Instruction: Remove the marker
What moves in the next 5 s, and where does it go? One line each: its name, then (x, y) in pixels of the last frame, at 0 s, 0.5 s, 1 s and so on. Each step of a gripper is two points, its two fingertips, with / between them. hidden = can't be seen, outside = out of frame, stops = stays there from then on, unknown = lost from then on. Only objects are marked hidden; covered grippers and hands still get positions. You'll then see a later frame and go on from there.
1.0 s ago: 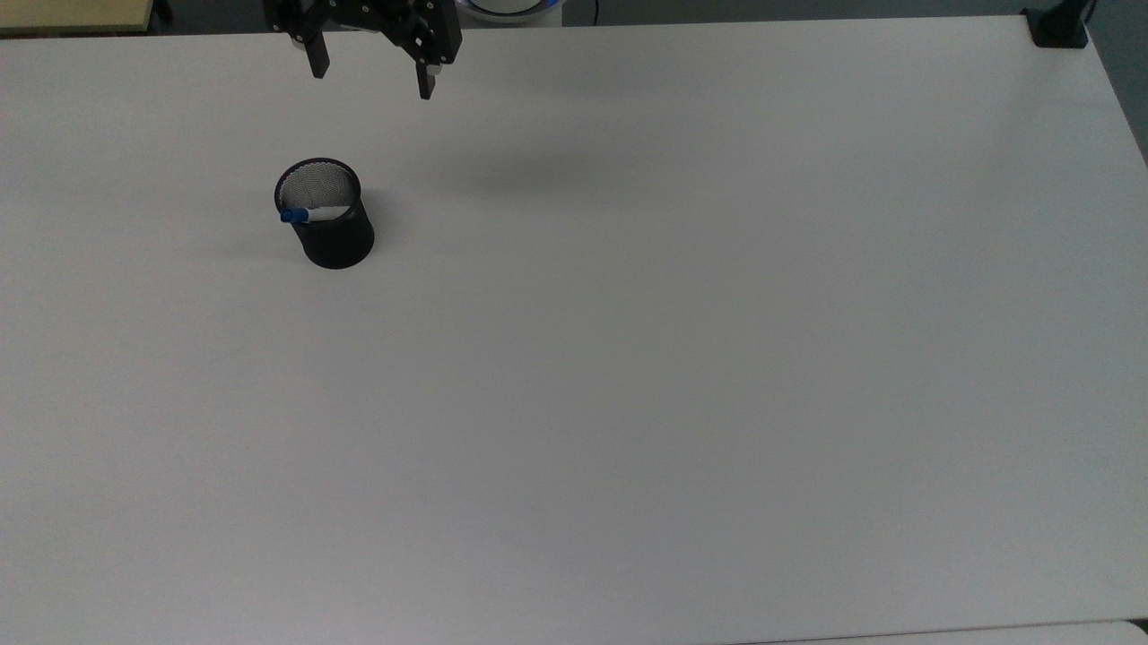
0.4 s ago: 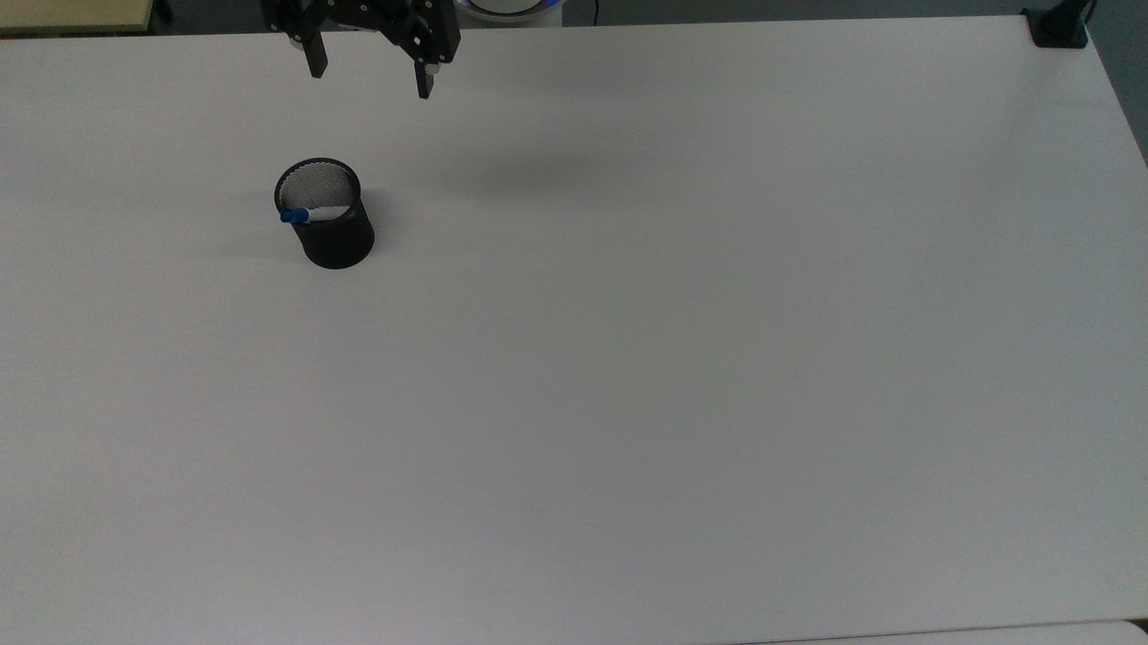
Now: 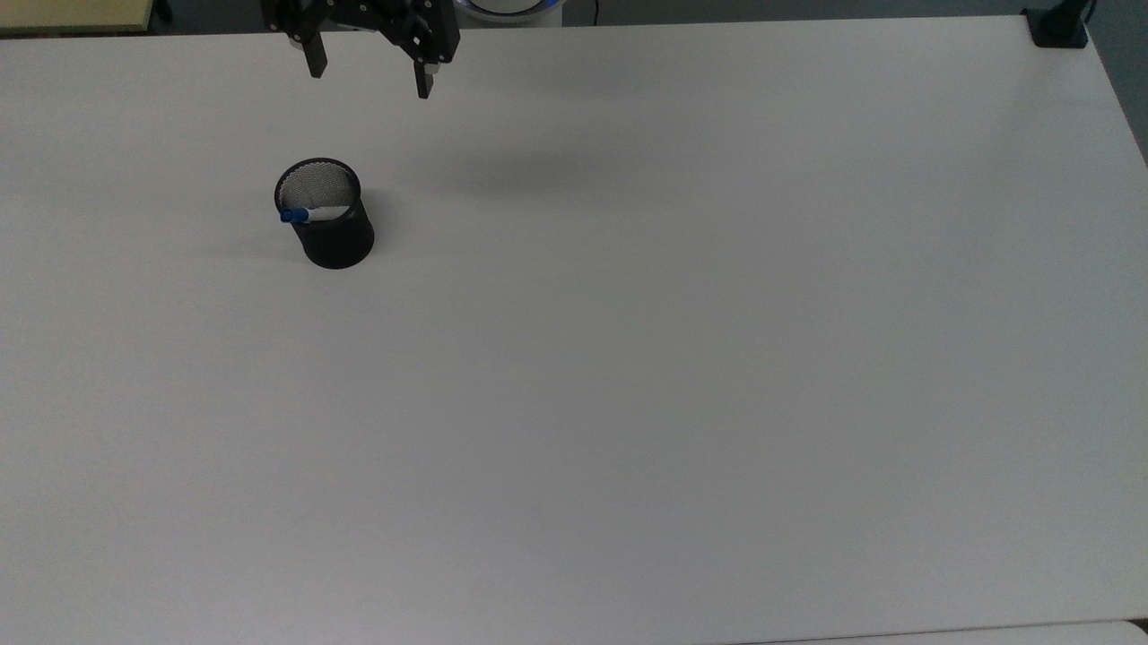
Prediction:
blue and white marker: (319, 215) (319, 215) (319, 215) (319, 215) (319, 215) (319, 215) (319, 215) (315, 216) (305, 191) (311, 148) (417, 172)
gripper: (324, 75)/(422, 95) (324, 75)/(421, 95) (320, 74)/(418, 95) (237, 82)/(339, 91) (206, 143)/(297, 161) (243, 192)/(311, 211) (254, 211)/(311, 227) (287, 227)/(302, 231) (271, 208)/(286, 213) (261, 143)/(278, 147) (395, 176)/(411, 179)

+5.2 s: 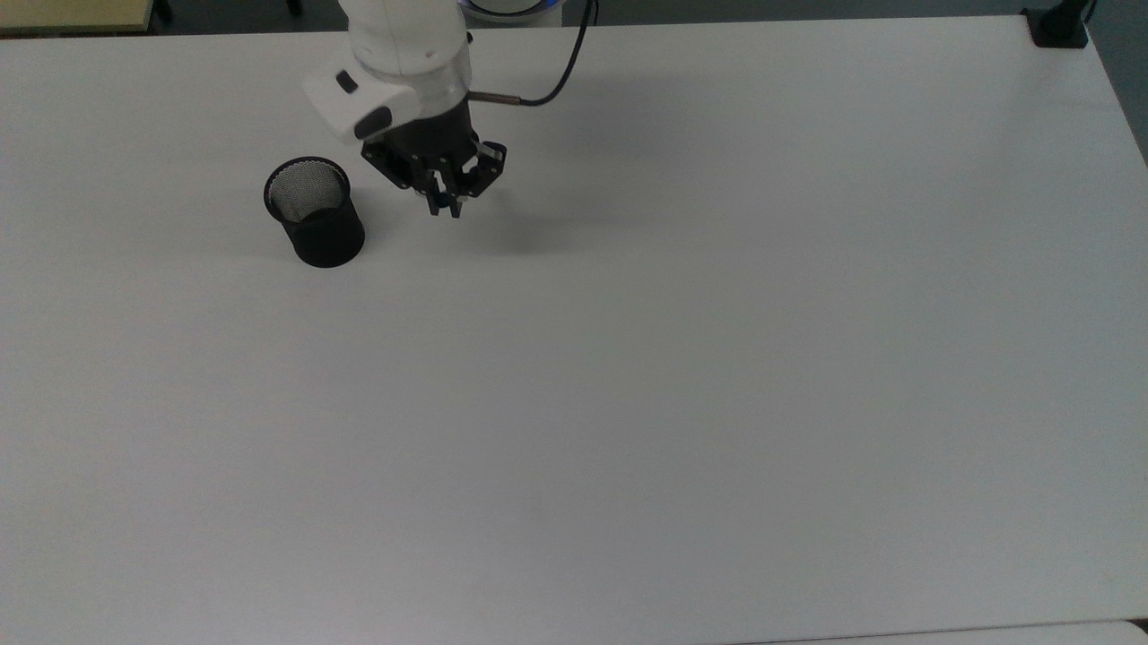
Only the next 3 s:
blue and white marker: (463, 183) (499, 214) (516, 242) (521, 251) stops
gripper: (435, 208)/(450, 210) (482, 252)/(497, 254) (502, 289)/(517, 290) (486, 291)/(538, 295) (439, 234)/(523, 247) (372, 77)/(464, 101) (346, 32)/(444, 51)

